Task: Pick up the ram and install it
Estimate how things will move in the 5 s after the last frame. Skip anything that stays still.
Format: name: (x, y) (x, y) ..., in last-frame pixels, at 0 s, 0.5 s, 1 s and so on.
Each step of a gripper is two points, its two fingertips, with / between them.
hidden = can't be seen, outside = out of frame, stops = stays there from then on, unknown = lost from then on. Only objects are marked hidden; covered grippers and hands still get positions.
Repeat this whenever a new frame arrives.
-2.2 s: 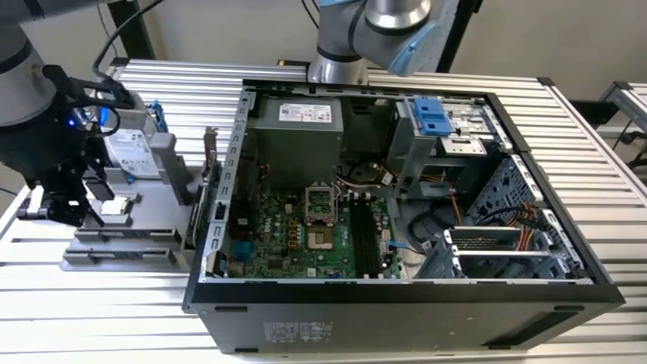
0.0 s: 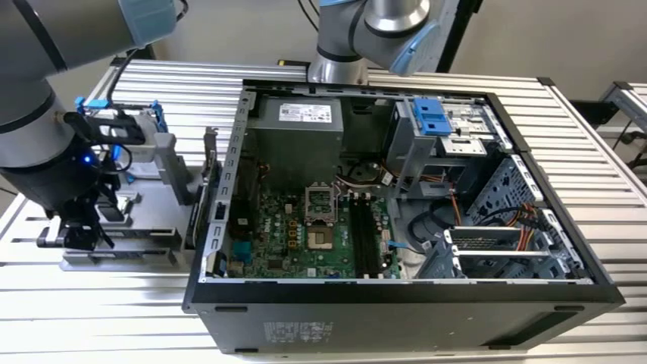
gripper: (117, 201)/(95, 258) (118, 204)/(96, 260) (119, 207)/(97, 263) (119, 207)/(97, 263) (120, 208)/(98, 264) (121, 211)/(100, 267) (122, 216)/(102, 272) (124, 220)/(103, 276) stops

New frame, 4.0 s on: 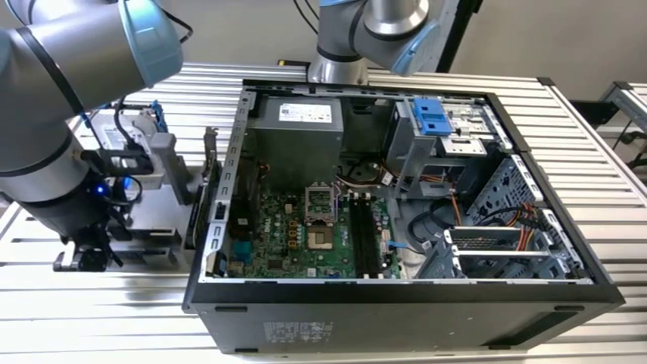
gripper: (125, 222)/(104, 278) (125, 223)/(105, 278) (125, 223)/(105, 278) (125, 223)/(105, 279) (119, 253)/(119, 253) (119, 253)/(119, 253) (120, 254)/(120, 254) (120, 254)/(120, 254) (120, 254)/(120, 254) (120, 254)/(120, 254) (116, 249)/(116, 249)

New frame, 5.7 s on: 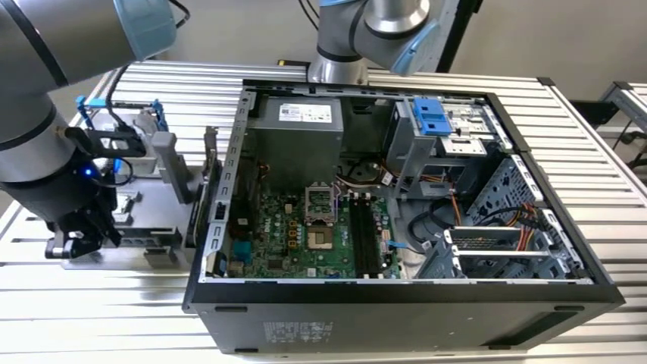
RAM stick: (110, 241) (107, 238) (104, 237) (102, 235) (100, 231) (97, 227) (94, 223) (91, 219) (88, 215) (85, 212) (84, 209)
gripper: (111, 242)/(111, 242) (109, 239)/(109, 239) (107, 237)/(107, 237) (106, 235)/(106, 235) (103, 231)/(103, 231) (100, 227)/(100, 227) (96, 223)/(96, 223) (93, 219)/(93, 219) (91, 215)/(91, 215) (88, 212)/(88, 212) (86, 209)/(86, 209)

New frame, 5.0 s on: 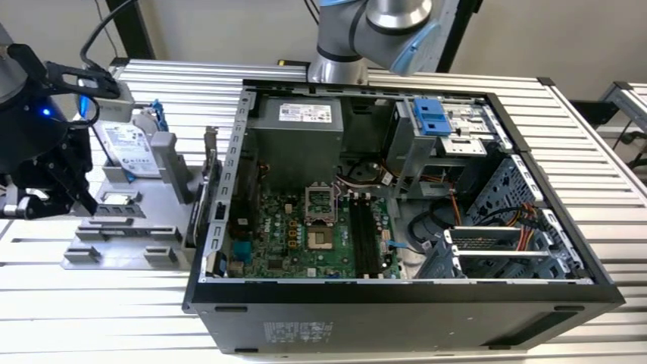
RAM stick: (84, 209) (80, 205) (77, 201) (73, 196) (70, 192) (67, 188) (64, 183) (62, 173) (60, 163) (59, 153) (57, 144)
gripper: (86, 209)/(86, 209) (84, 205)/(84, 205) (80, 201)/(80, 201) (78, 198)/(78, 198) (75, 194)/(75, 194) (71, 189)/(71, 189) (66, 181)/(66, 181) (64, 171)/(64, 171) (64, 161)/(64, 161) (63, 151)/(63, 151) (62, 143)/(62, 143)

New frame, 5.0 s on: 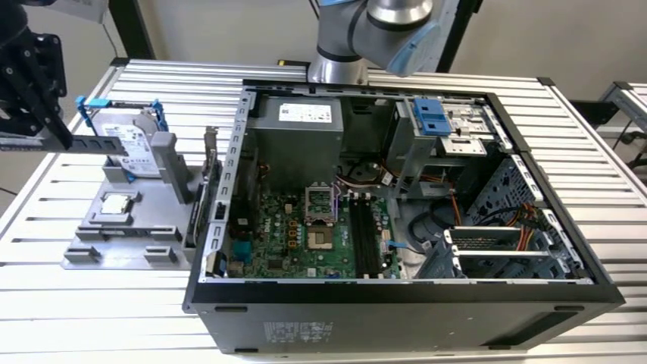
RAM stick: (57, 144) (56, 137) (55, 130) (58, 126) (68, 126) (78, 126) (87, 126) (99, 127) (112, 127) (126, 127) (141, 127)
gripper: (62, 143)/(62, 143) (62, 134)/(62, 134) (60, 126)/(60, 126) (60, 125)/(60, 125) (66, 125)/(66, 125) (76, 126)/(76, 126) (89, 126)/(89, 126) (102, 126)/(102, 126) (115, 127)/(115, 127) (130, 127)/(130, 127) (144, 127)/(144, 127)

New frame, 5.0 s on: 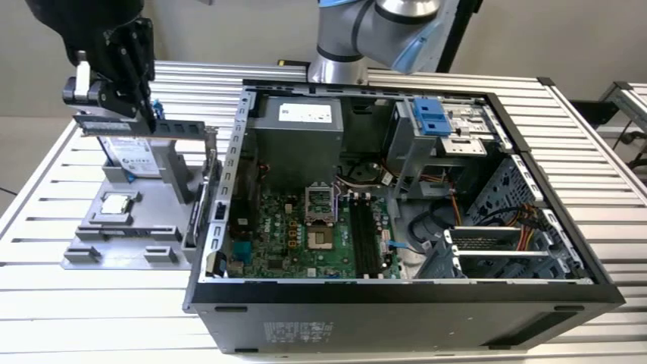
RAM stick: (141, 127) (155, 128) (169, 128) (183, 129) (196, 129) (210, 129) (223, 129) (236, 129) (248, 129) (261, 130) (272, 130)
gripper: (144, 127)/(144, 127) (159, 128)/(159, 128) (173, 128)/(173, 128) (187, 129)/(187, 129) (200, 129)/(200, 129) (213, 129)/(213, 129) (226, 129)/(226, 129) (239, 130)/(239, 130) (251, 130)/(251, 130) (263, 130)/(263, 130) (275, 131)/(275, 131)

